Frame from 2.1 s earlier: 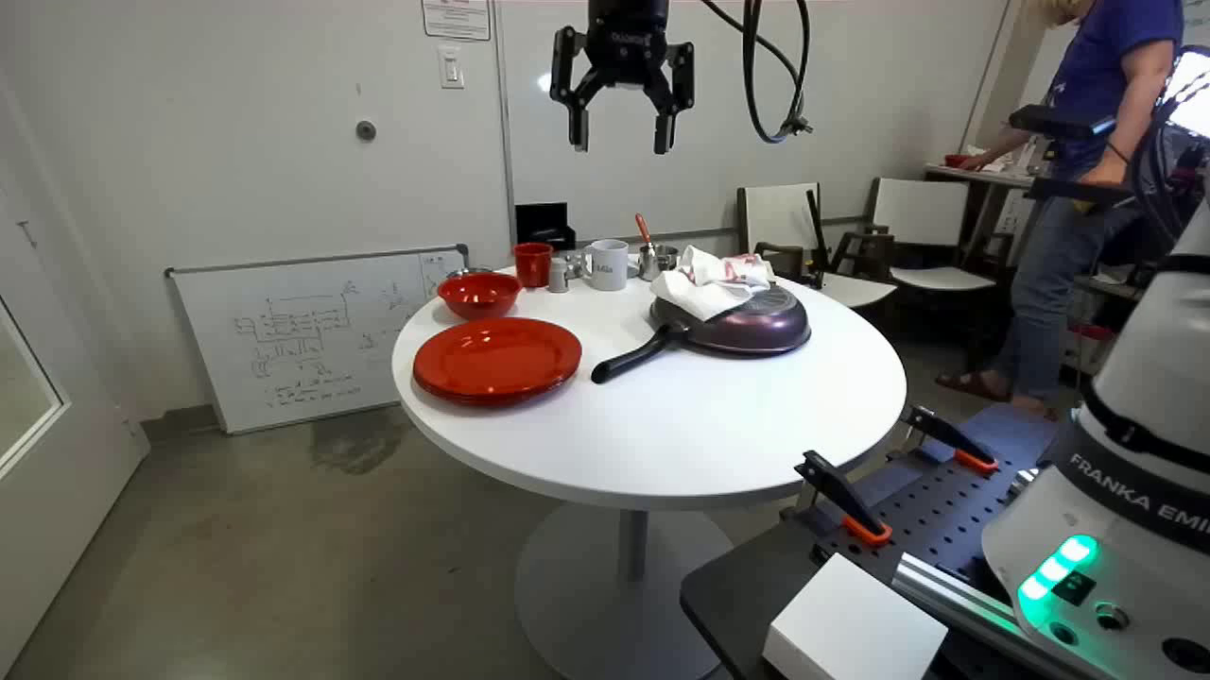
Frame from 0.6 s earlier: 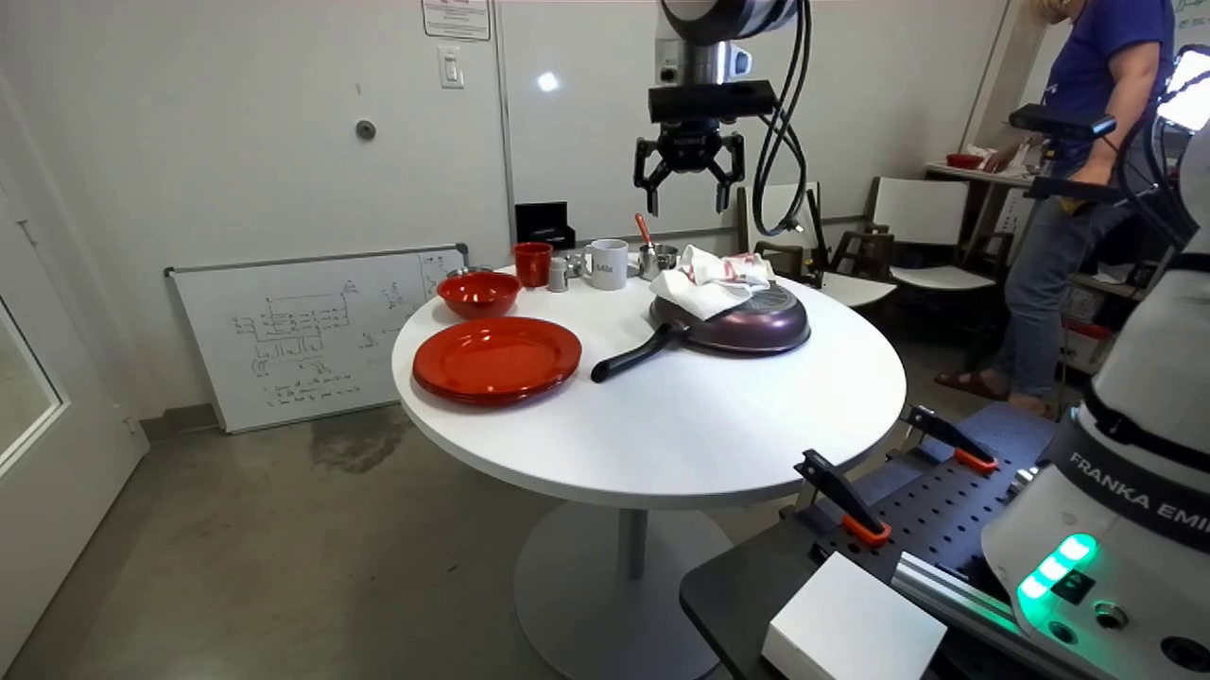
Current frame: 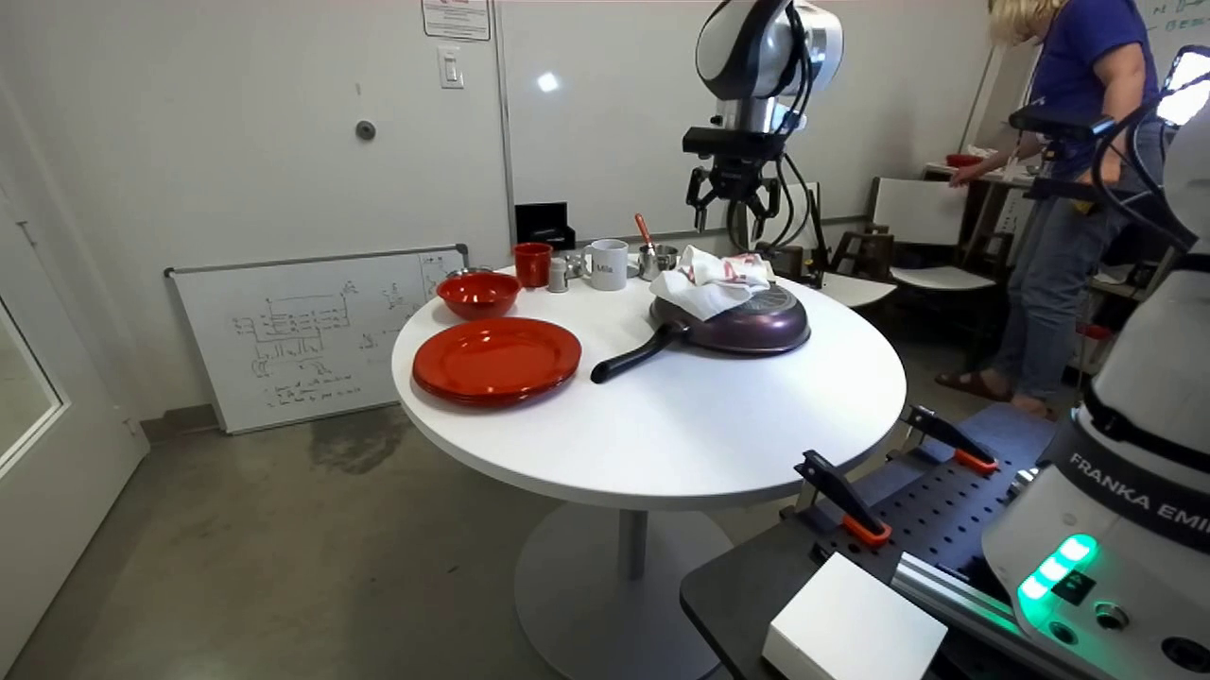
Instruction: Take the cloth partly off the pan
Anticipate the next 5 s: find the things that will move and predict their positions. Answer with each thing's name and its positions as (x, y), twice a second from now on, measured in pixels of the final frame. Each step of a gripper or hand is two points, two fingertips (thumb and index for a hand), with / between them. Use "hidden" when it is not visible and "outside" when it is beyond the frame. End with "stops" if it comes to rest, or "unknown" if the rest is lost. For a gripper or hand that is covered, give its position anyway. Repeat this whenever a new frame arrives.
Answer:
human hand on the left: (959, 181)/(949, 185) (920, 266)/(906, 269) (930, 257)/(919, 261) outside outside (989, 189)/(983, 196) (991, 206)/(985, 215) (966, 215)/(958, 224) (988, 227)/(981, 236) (1013, 239)/(1006, 248) (1038, 251)/(1032, 261)
human hand on the right: (1074, 195)/(1083, 210) (1094, 198)/(1103, 211) (1080, 187)/(1089, 202) (1081, 202)/(1090, 217) (1087, 217)/(1097, 232) (1126, 231)/(1135, 246) (1149, 242)/(1159, 257) (1149, 238)/(1159, 253) outside outside outside
gripper: (752, 241)/(702, 232) (739, 257)/(689, 249) (751, 275)/(701, 274) (766, 273)/(718, 271) (751, 282)/(712, 279) (738, 286)/(725, 285) (739, 286)/(738, 286) (737, 259)/(718, 255) (735, 256)/(697, 249) (725, 275)/(688, 265) (732, 284)/(695, 276)

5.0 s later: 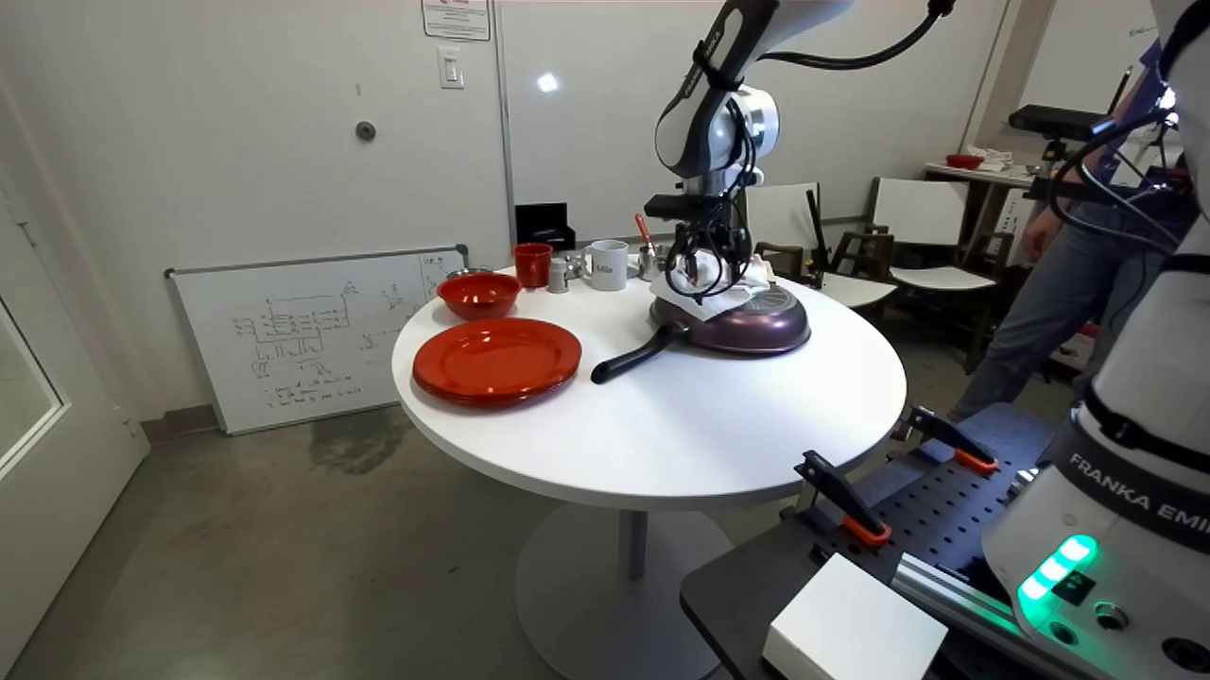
white cloth with red stripes: (711, 285) (711, 285) (709, 285) (712, 278) (716, 276) (720, 277) (734, 276) (756, 277) (775, 283) (793, 288) (796, 293)
gripper: (732, 284)/(695, 276) (726, 288)/(706, 284) (714, 278)/(712, 278) (721, 261)/(718, 260) (738, 247)/(733, 248) (742, 248)/(739, 248) (778, 244)/(775, 245) (825, 250)/(823, 251) (850, 263)/(848, 264) (868, 267)/(867, 268) (873, 277)/(872, 279)

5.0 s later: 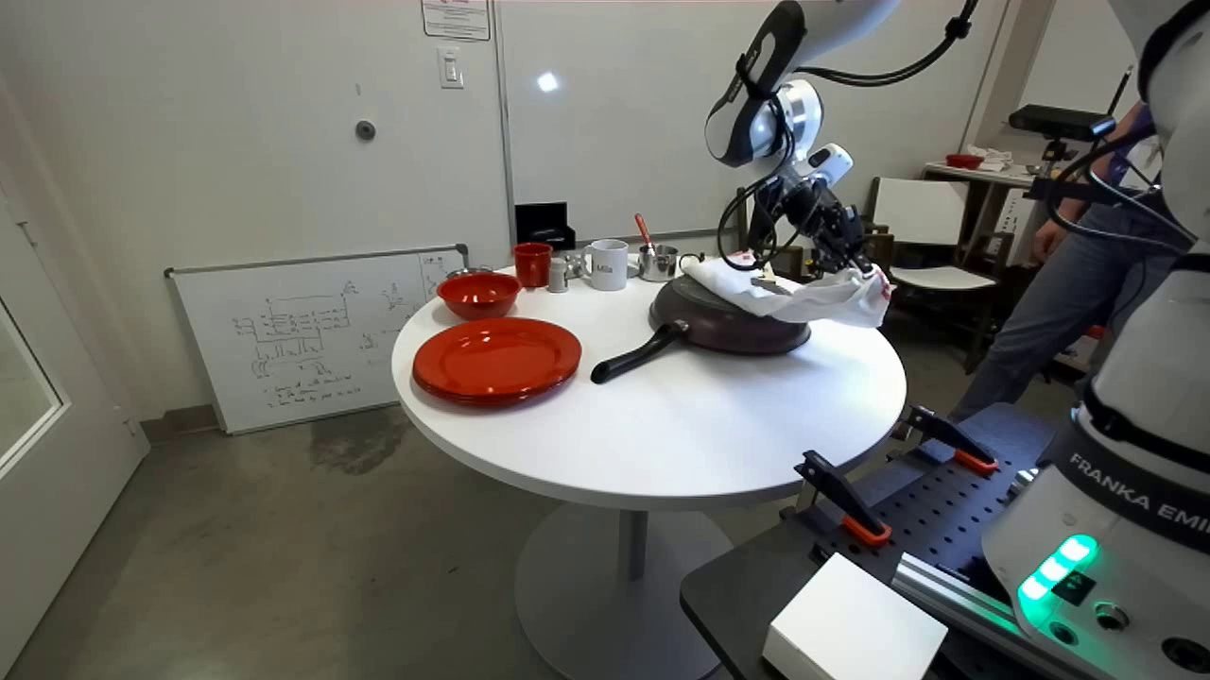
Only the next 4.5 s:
white cloth with red stripes: (796, 293) (801, 291) (797, 306) (779, 332) (777, 344) stops
gripper: (873, 277)/(872, 279) (882, 259)/(881, 261) (869, 295)/(868, 296) (831, 357)/(830, 358) (809, 335)/(793, 340) (803, 267)/(767, 274) (774, 236)/(739, 231) (748, 227)/(724, 209) (729, 231)/(710, 208) (721, 221)/(701, 202)

